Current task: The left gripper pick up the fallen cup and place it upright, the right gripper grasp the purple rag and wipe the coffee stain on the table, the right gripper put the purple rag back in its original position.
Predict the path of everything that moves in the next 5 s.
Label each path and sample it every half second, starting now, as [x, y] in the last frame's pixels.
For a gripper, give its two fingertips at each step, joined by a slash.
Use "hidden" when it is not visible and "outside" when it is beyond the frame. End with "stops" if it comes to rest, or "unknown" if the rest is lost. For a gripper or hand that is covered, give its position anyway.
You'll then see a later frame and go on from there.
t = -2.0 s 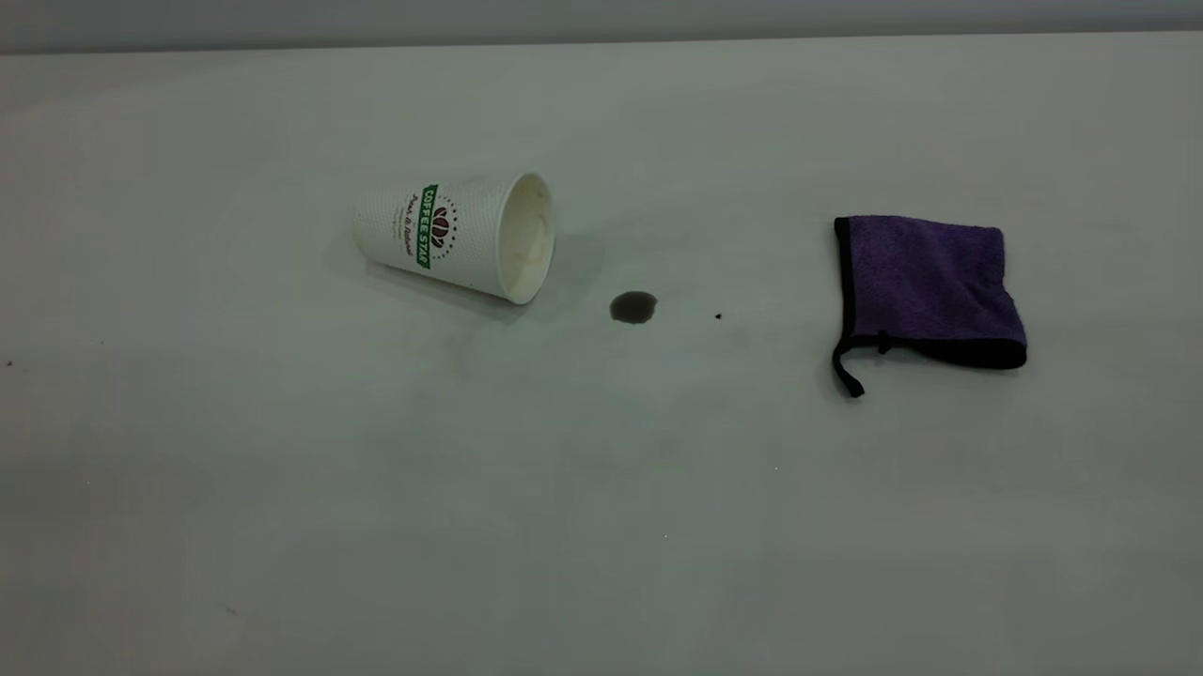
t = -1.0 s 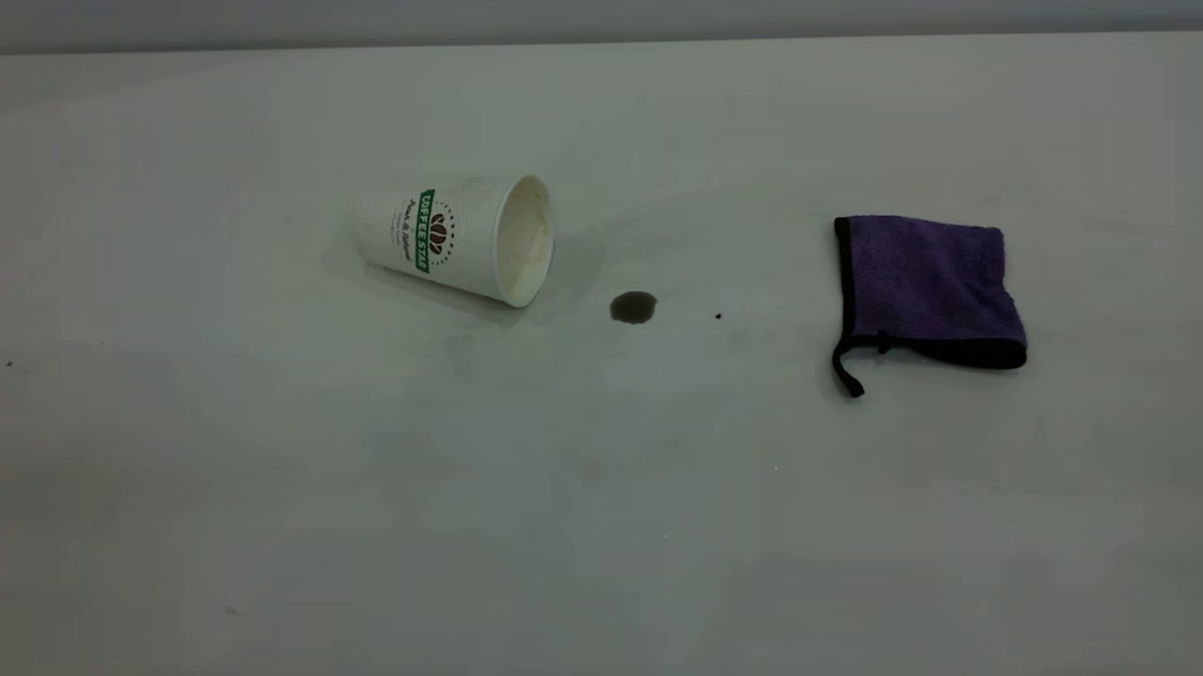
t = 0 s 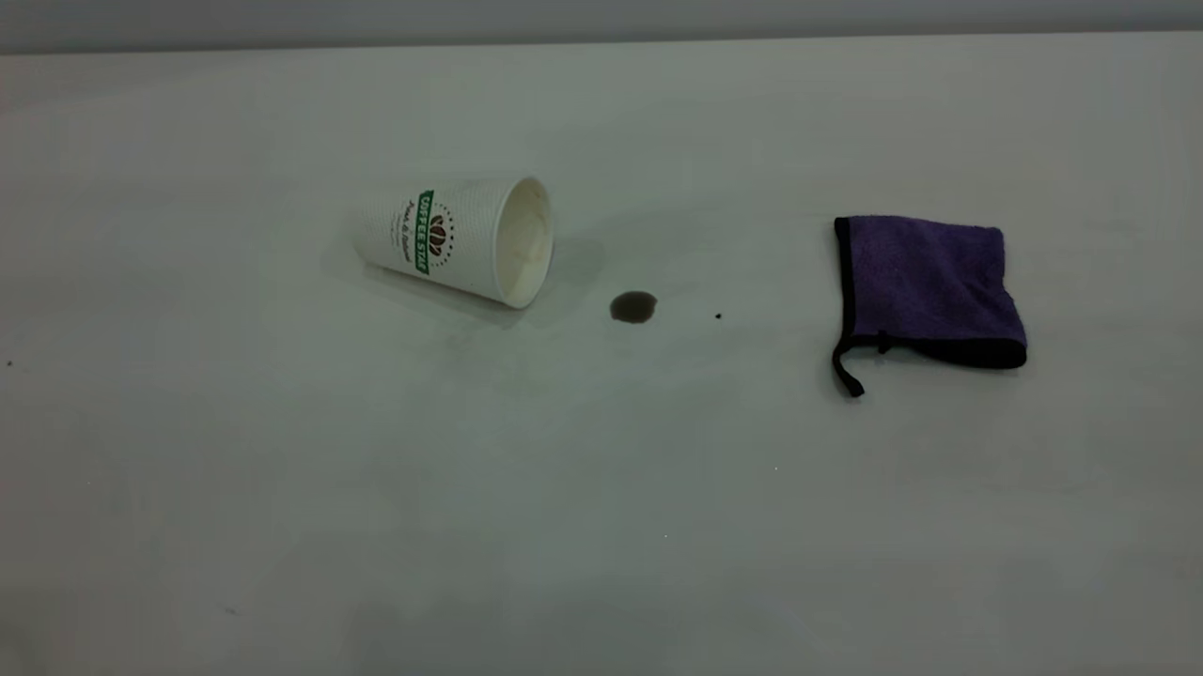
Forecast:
white paper coffee cup: [461, 238] [461, 238] [461, 238] [461, 238] [456, 238] [457, 197] [463, 128] [471, 84] [481, 130] stops
robot's left gripper: outside outside [263, 31]/[374, 107] [459, 115]/[534, 193] [469, 148]/[521, 225] [441, 135]/[442, 138] outside [421, 40]/[423, 41] [441, 91]/[464, 97] outside outside

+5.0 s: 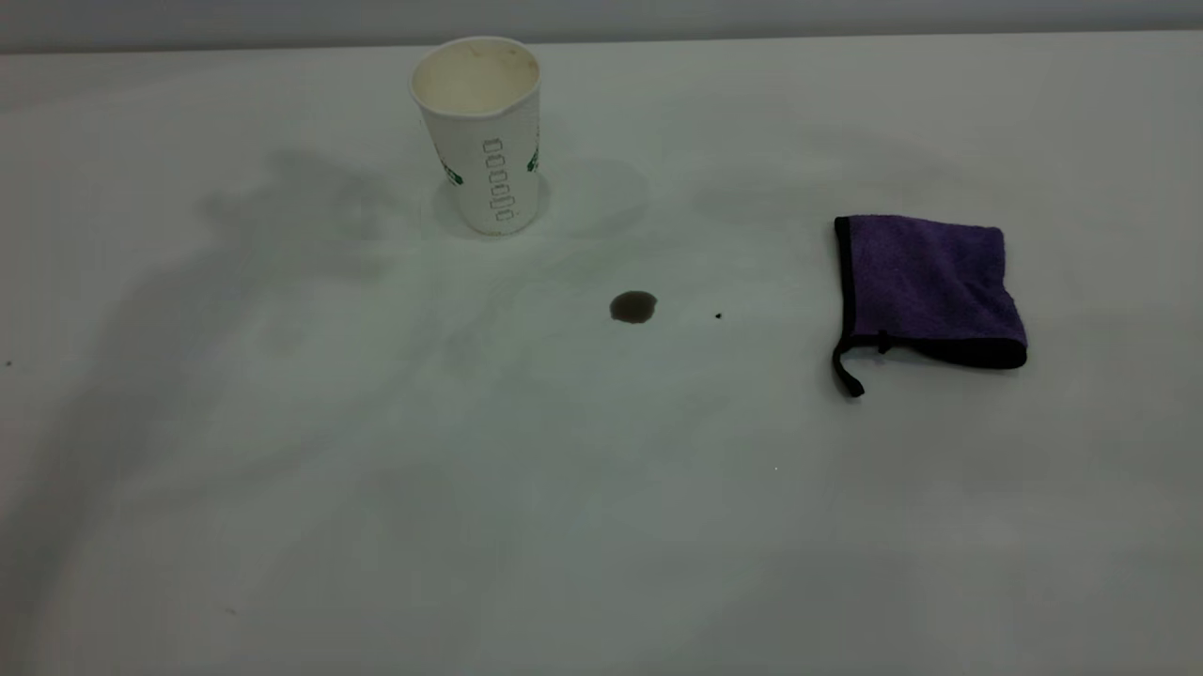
robot's right gripper: outside outside outside outside outside outside outside outside outside outside [966, 237]/[1065, 218]

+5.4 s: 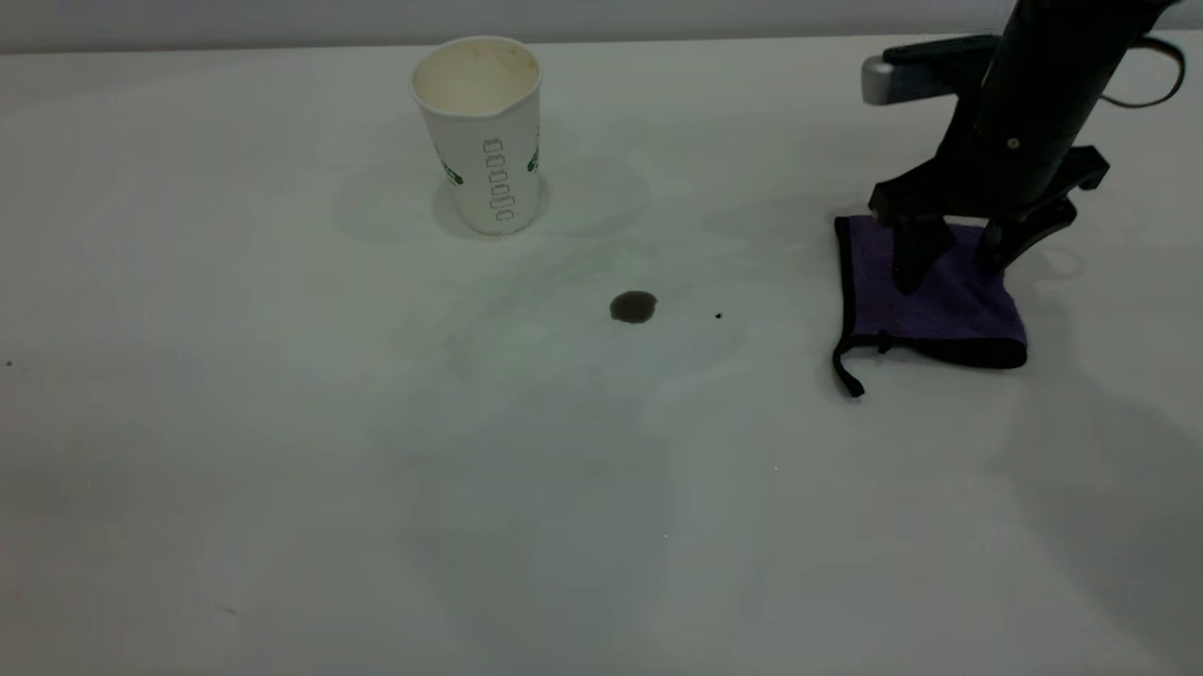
purple rag with black trim: [927, 291] [910, 289] [664, 270] [576, 320] [696, 297] [940, 252] [962, 253] [983, 255] [996, 255] stops
robot's right gripper: [912, 269]/[993, 253] [924, 273]/[933, 272] [670, 229]/[676, 227] [560, 294]/[566, 291] [705, 270]/[712, 269] [976, 239]/[1004, 239] [1042, 45]/[1150, 37] outside outside outside outside

